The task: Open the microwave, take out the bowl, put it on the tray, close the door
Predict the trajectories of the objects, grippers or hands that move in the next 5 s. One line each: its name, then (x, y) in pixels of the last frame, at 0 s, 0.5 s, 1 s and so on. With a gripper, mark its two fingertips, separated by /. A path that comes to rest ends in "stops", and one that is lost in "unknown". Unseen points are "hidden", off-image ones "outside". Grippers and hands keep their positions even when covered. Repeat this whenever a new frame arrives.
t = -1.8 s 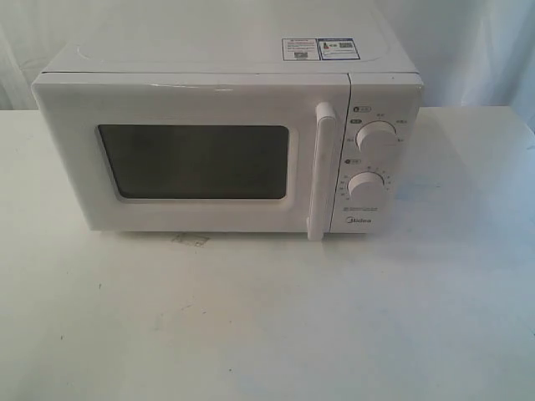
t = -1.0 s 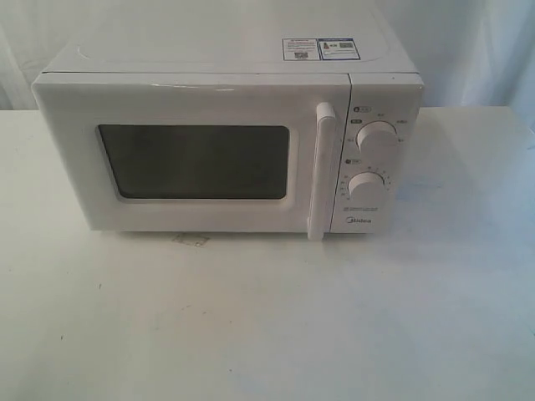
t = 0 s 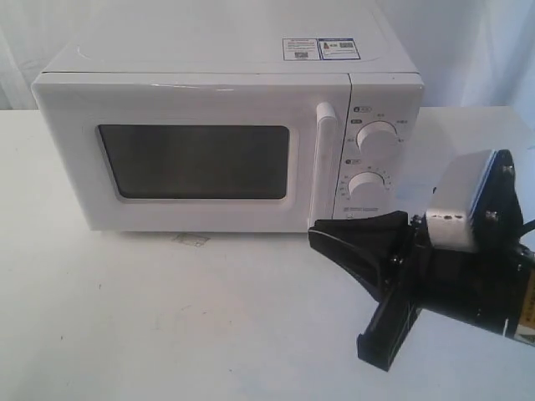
white microwave door: (196, 153) (196, 153) (196, 153) (196, 153) (196, 153) (195, 153) (195, 153) (193, 153) (193, 153) (192, 157) (192, 167)
robot's right gripper: (312, 231)/(316, 227) (318, 207)/(343, 169) (316, 189)/(341, 159) (313, 180)/(338, 152) (296, 177)/(320, 150) (298, 169)/(314, 153) (302, 164)/(311, 155) (297, 166)/(306, 158) (293, 169)/(303, 160) (293, 171)/(303, 162) (291, 173)/(302, 165)

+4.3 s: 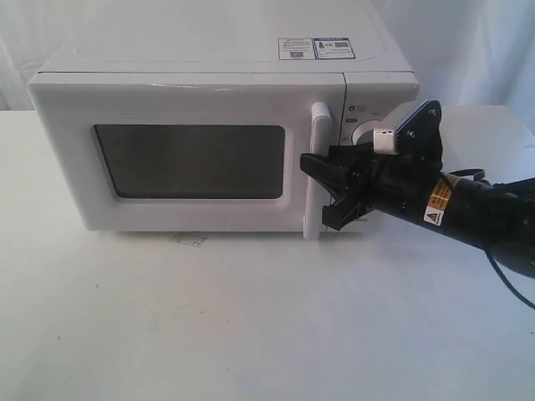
white microwave door: (192, 153) (192, 163) (191, 173) (191, 183) (192, 182) (186, 193) (181, 200) (195, 179) (196, 170) (196, 168) (180, 194)
robot's right gripper: (291, 169)/(301, 161) (291, 173)/(302, 165) (253, 232)/(257, 223) (254, 233)/(258, 224) (249, 254)/(264, 220) (261, 274)/(272, 238) (271, 259)/(284, 218) (365, 155)/(394, 135) (394, 149)/(395, 149) (358, 111)/(358, 111) (331, 126)/(331, 126)

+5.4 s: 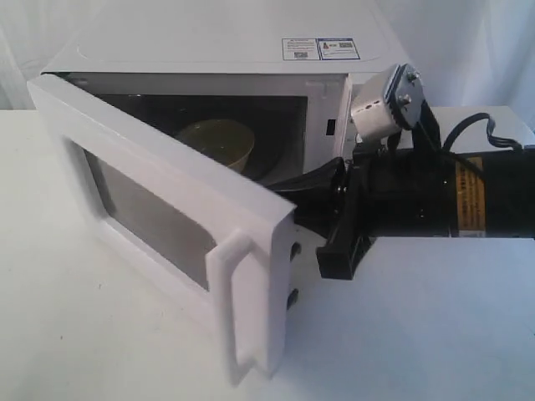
white microwave door: (166, 215) (64, 256) (48, 254) stops
cream bowl: (212, 150) (212, 150) (212, 150) (212, 150) (212, 150) (212, 150) (212, 150) (212, 150) (212, 150) (215, 148) (217, 138)
robot's right gripper: (259, 199)/(259, 199) (210, 252)/(210, 251) (212, 228)/(219, 217) (217, 207)/(225, 183) (247, 230)/(247, 208) (213, 213)/(212, 178) (206, 196)/(207, 163) (208, 193)/(210, 161) (206, 191)/(209, 161) (206, 186)/(208, 165) (208, 181)/(208, 177)

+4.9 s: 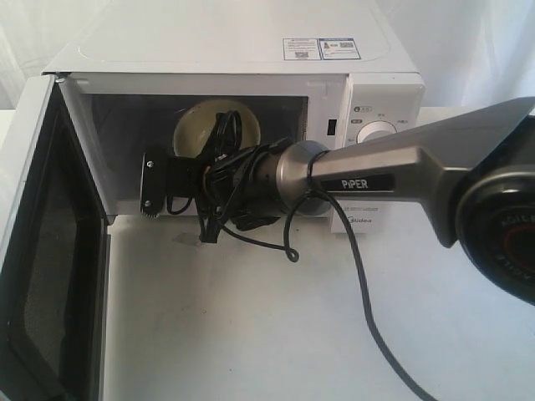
cream bowl: (217, 137) (219, 140) (215, 182) (284, 222) (362, 256) (407, 280) (403, 290) (401, 301) (402, 313) (403, 317) hidden
robot's right gripper: (206, 180)/(207, 176) (204, 182)/(205, 178) (198, 228)/(198, 224) (255, 276)/(256, 271) (364, 290)/(365, 285) (377, 329)/(379, 324) (382, 344)/(383, 338) (377, 351)/(378, 346) (373, 359)/(374, 354) (371, 362)/(375, 350) (355, 359)/(366, 332)

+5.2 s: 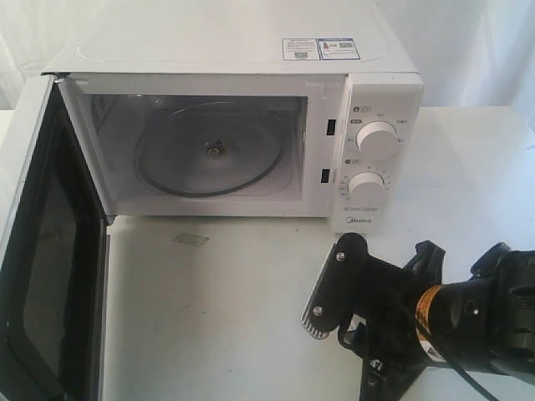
white microwave door: (48, 254) (48, 254) (48, 254) (48, 254) (48, 254) (48, 254) (48, 254) (48, 254) (50, 255) (87, 250) (157, 225)
robot's left gripper: outside outside outside outside outside outside outside outside outside outside (13, 180)/(16, 180)
robot's right gripper: (352, 342)/(363, 315) (360, 157)/(387, 133) (368, 205)/(368, 205) (361, 241)/(362, 241) (362, 246)/(362, 246) (362, 246)/(362, 246) (361, 245)/(361, 245) (362, 245)/(362, 245) (363, 254)/(363, 254) stops

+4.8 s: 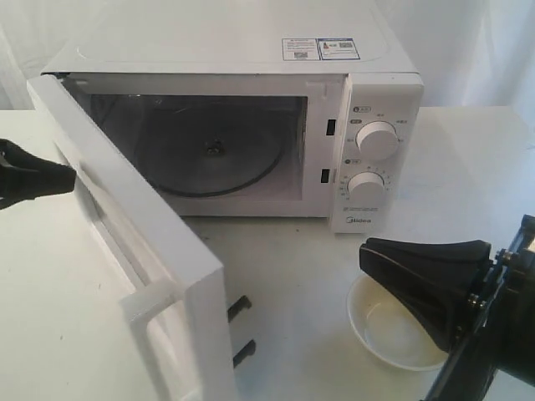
white microwave door: (139, 242) (185, 198) (197, 160) stops
robot's left gripper: outside/(2, 196) (32, 157)/(35, 157) (55, 126)/(58, 126) (64, 122)/(67, 122) outside/(3, 114) outside outside outside outside outside outside
robot's right gripper: (362, 253)/(362, 252) (361, 252)/(361, 252) (361, 252)/(361, 252) (346, 250)/(346, 250) (287, 213)/(288, 213) (119, 348)/(120, 347) (154, 229)/(154, 229) (166, 185)/(166, 185) (195, 157)/(195, 157) (224, 162)/(224, 162) (253, 115)/(253, 115)

